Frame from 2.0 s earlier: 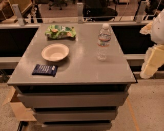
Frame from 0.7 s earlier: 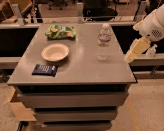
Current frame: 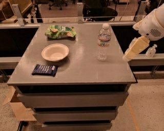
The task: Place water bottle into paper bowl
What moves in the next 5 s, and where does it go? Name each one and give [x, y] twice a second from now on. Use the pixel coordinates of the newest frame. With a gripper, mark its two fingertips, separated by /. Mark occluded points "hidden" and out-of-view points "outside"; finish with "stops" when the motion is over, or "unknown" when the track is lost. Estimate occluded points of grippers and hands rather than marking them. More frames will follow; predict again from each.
clear plastic water bottle: [104, 42] [104, 42] [104, 42] [104, 42] [104, 42] [104, 42] [103, 42] [102, 36] [104, 31] [95, 26] [85, 20]
robot gripper with yellow fingers: [125, 59]/[134, 27] [119, 53]/[129, 24] [114, 50]/[124, 23] [109, 47]/[118, 22] [106, 46]/[115, 22] [103, 44]/[109, 26] [100, 39]/[104, 29] [100, 33]/[104, 24] [102, 28]/[106, 19] [94, 24]/[97, 14] [83, 19]/[86, 8]

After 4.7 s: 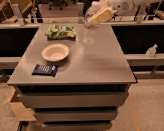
clear plastic water bottle: [91, 23] [81, 19] [73, 18] [67, 19] [61, 20] [53, 24] [46, 28] [46, 34] [48, 39] [49, 41] [49, 41]
robot gripper with yellow fingers: [89, 21]/[93, 11] [79, 18]/[83, 7] [72, 17]/[75, 5] [65, 17]/[68, 6] [59, 18]/[61, 6] [52, 23]/[52, 10] [45, 27]/[44, 15] [44, 33]/[44, 21] [46, 37]/[45, 26] [48, 40]/[47, 29] [47, 40]/[46, 29]

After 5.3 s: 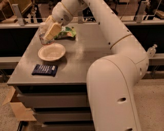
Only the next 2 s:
robot gripper with yellow fingers: [45, 39]/[45, 29] [45, 39]/[43, 26] [48, 42]/[41, 20] [52, 44]/[45, 19] [60, 45]/[56, 21]

